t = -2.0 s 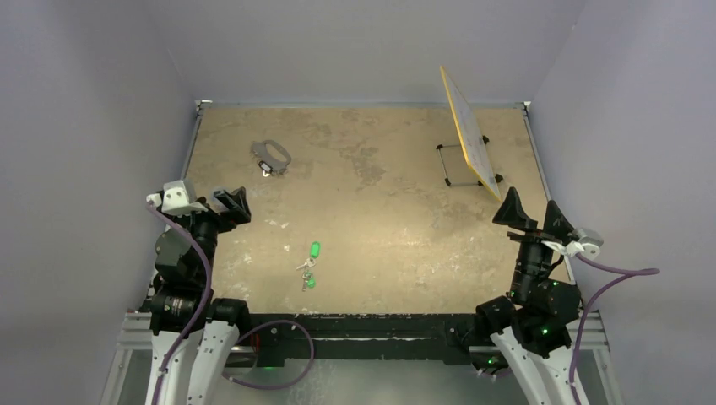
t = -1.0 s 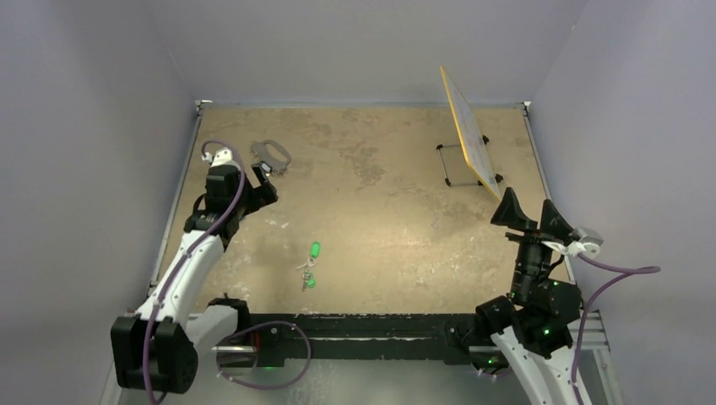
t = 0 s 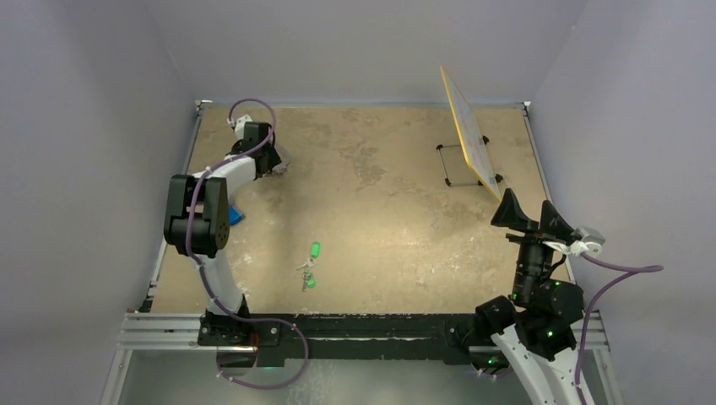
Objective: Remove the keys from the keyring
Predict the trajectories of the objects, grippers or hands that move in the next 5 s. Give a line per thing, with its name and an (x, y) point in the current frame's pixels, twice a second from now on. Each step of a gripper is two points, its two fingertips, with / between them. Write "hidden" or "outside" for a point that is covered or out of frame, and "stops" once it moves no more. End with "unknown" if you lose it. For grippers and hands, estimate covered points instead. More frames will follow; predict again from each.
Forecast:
large flat metal keyring: (271, 157) (271, 158) (283, 166) (314, 185) (344, 211) (364, 217) (369, 229) (359, 241) (351, 246) (349, 245) (357, 243)
robot's left gripper: (259, 167)/(272, 160) (259, 168)/(266, 164) (267, 171)/(272, 168) (312, 187)/(317, 186) (350, 201)/(356, 201) (384, 195)/(389, 195) (372, 226)/(377, 228) (357, 245)/(362, 247) (333, 261)/(345, 261) (311, 247)/(327, 246) (307, 251)/(323, 250)
robot's right gripper: (509, 187)/(545, 198) (509, 187)/(545, 198) (509, 187)/(545, 198) (506, 187)/(542, 196) (455, 178)/(487, 175) (435, 201)/(461, 201) (422, 208)/(446, 208) (397, 219)/(415, 217) (377, 234)/(393, 228) (338, 251)/(355, 238) (344, 247)/(362, 235)

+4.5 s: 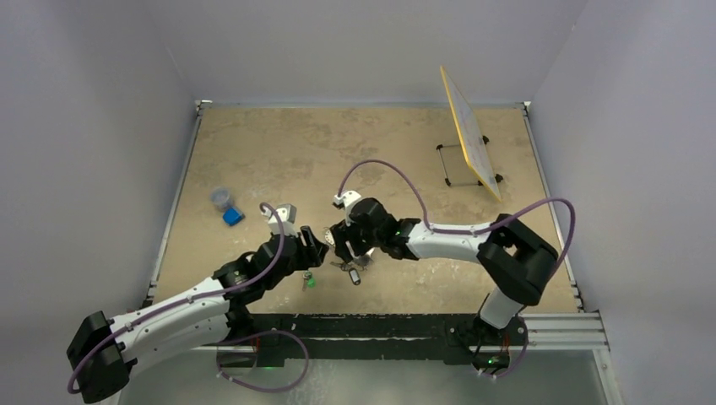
large flat metal keyring: (349, 245) (358, 242) (367, 240) (376, 237) stops
key with black tag: (352, 274) (359, 270) (366, 265) (374, 261) (375, 262) stops
robot's left gripper: (310, 247)/(326, 246) (307, 251)/(324, 250) (325, 251)/(341, 253) (343, 242)/(358, 246) (359, 242)/(370, 247) (361, 252)/(367, 254) (355, 267)/(358, 268) stops
robot's right gripper: (337, 251)/(353, 238) (345, 246)/(362, 235) (365, 232)/(376, 228) (366, 227)/(378, 222) (381, 241)/(393, 238) (375, 243)/(386, 239) (372, 249)/(381, 245) (369, 254)/(379, 250) (376, 256)/(385, 253) (379, 258)/(390, 255) (385, 258)/(394, 257)

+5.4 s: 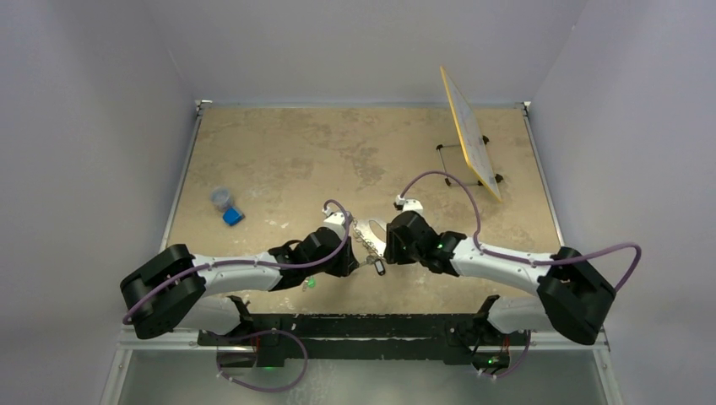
large flat metal keyring: (373, 237) (371, 236) (370, 236) (371, 236) (371, 236) (372, 236) (373, 234) (372, 227) (372, 225) (377, 221) (378, 219)
key with black tag: (377, 265) (377, 265) (377, 265) (377, 265) (377, 265) (377, 266) (379, 262) (379, 253) (376, 252) (377, 249) (381, 243)
robot's left gripper: (354, 262)/(358, 264) (355, 261)/(359, 262) (356, 259)/(360, 260) (357, 258)/(360, 259) (360, 256)/(364, 258) (362, 256)/(366, 257) (363, 256)/(367, 257) (363, 254)/(367, 255) (361, 247)/(371, 251) (366, 245)/(374, 248) (357, 245)/(362, 247)
robot's right gripper: (385, 253)/(396, 252) (376, 249)/(385, 249) (371, 259)/(380, 260) (376, 250)/(384, 251) (378, 249)/(383, 250) (377, 252)/(381, 252) (379, 248)/(379, 248) (375, 233)/(375, 233) (375, 233)/(375, 233) (379, 227)/(379, 227) (385, 226)/(385, 226)

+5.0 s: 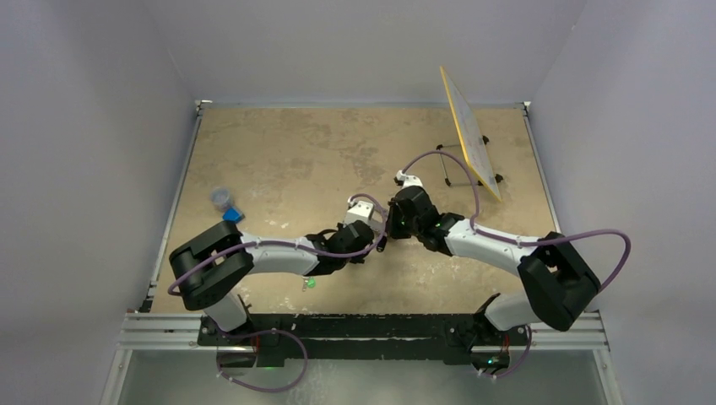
large flat metal keyring: (378, 219) (378, 222) (370, 216) (374, 215) (370, 218) (367, 226) (370, 241) (364, 243) (363, 242) (372, 236) (373, 236)
key with black tag: (381, 243) (381, 243) hidden hidden hidden hidden hidden hidden hidden (362, 253) hidden
robot's left gripper: (356, 245)/(361, 247) (362, 241)/(377, 247) (378, 236)/(385, 239) (380, 240)/(383, 241) (366, 249)/(368, 250) (359, 254)/(361, 255) (349, 260)/(352, 261) (343, 263)/(346, 264) (339, 265)/(341, 266) (331, 266)/(338, 269) (348, 244)/(368, 254)
robot's right gripper: (385, 227)/(385, 227) (384, 229)/(384, 229) (388, 226)/(388, 226) (393, 228)/(393, 228) (390, 227)/(390, 227) (390, 229)/(390, 229) (372, 236)/(376, 234) (356, 252)/(360, 248) (370, 233)/(375, 231) (374, 225)/(381, 224) (374, 226)/(380, 224)

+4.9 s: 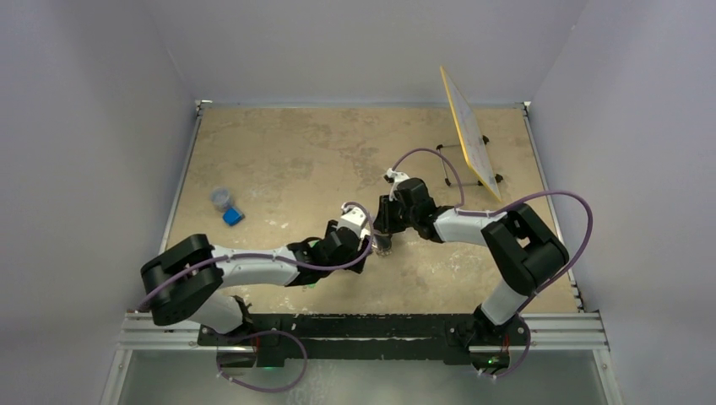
large flat metal keyring: (373, 236) (376, 235) (377, 234) (376, 235) (376, 235) (377, 234) (376, 233) (372, 236) (367, 241) (356, 244) (351, 247)
robot's left gripper: (345, 245)/(365, 255) (362, 246)/(371, 252) (371, 249)/(374, 251) (357, 257)/(358, 257) (365, 254)/(371, 257) (371, 252)/(374, 254) (363, 246)/(364, 247) (353, 253)/(353, 253) (348, 256)/(349, 257) (342, 261)/(343, 261) (332, 266)/(333, 266)
robot's right gripper: (374, 226)/(380, 224) (373, 226)/(379, 225) (372, 226)/(378, 225) (372, 226)/(378, 225) (372, 226)/(378, 225) (372, 226)/(378, 225) (372, 226)/(378, 225) (371, 229)/(377, 228) (364, 238)/(369, 234) (353, 249)/(357, 246) (352, 234)/(358, 230)

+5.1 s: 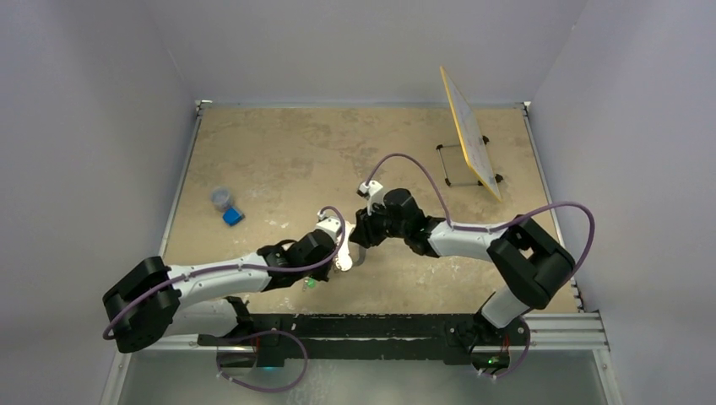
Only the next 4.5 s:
large flat metal keyring: (349, 247) (348, 234) (347, 219) (348, 221) (346, 225) (345, 228) stops
robot's left gripper: (329, 266)/(330, 266) (354, 237)/(354, 237) (351, 204)/(352, 204) (343, 219)/(344, 219) (341, 223)/(342, 224) stops
robot's right gripper: (349, 238)/(355, 233) (364, 236)/(374, 229) (367, 229)/(384, 211) (365, 231)/(381, 209) (358, 237)/(373, 215) (358, 243)/(373, 222) (352, 237)/(368, 216) (353, 228)/(370, 208) (357, 228)/(376, 209) (347, 229)/(365, 207)

